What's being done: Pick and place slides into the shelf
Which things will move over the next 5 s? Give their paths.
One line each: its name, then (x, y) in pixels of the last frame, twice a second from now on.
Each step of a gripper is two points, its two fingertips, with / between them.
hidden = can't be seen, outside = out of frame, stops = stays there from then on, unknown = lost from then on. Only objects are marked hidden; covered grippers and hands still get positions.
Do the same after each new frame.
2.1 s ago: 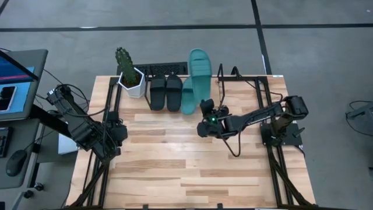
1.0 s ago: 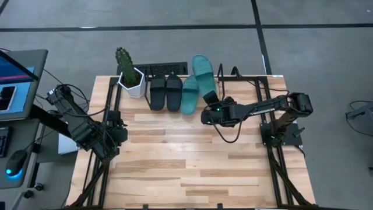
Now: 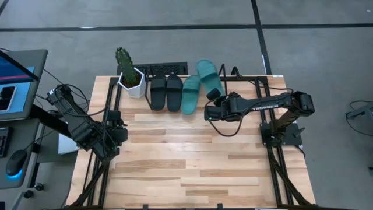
teal slide sandal: (210, 82) (208, 85) (205, 86) (205, 87) (207, 89) stops
robot's left gripper: (127, 126)/(127, 135) (127, 126)/(127, 134) (126, 125)/(126, 134) (127, 125)/(126, 134) (127, 125)/(126, 134) (127, 124)/(127, 133) (121, 116)/(120, 126) (97, 86)/(92, 93) (83, 82)/(75, 92) (92, 104)/(84, 114) (103, 132)/(94, 141)
robot's right gripper: (218, 99)/(219, 99) (215, 102)/(215, 102) (209, 104)/(209, 104) (208, 107)/(210, 108) (205, 105)/(210, 109) (199, 109)/(205, 112) (169, 113)/(175, 109) (187, 93)/(191, 84) (248, 85)/(248, 75) (277, 96)/(274, 86) (270, 120)/(265, 113)

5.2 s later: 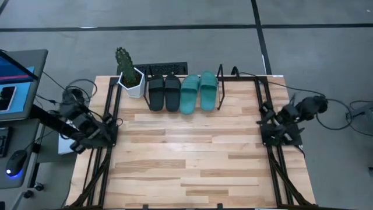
robot's left gripper: (109, 141)/(100, 149) (116, 152)/(107, 159) (117, 155)/(109, 162) (119, 157)/(109, 164) (122, 161)/(113, 167) (127, 164)/(119, 171) stops
robot's right gripper: (263, 130)/(258, 123) (260, 145)/(254, 138) (252, 157)/(246, 150) stops

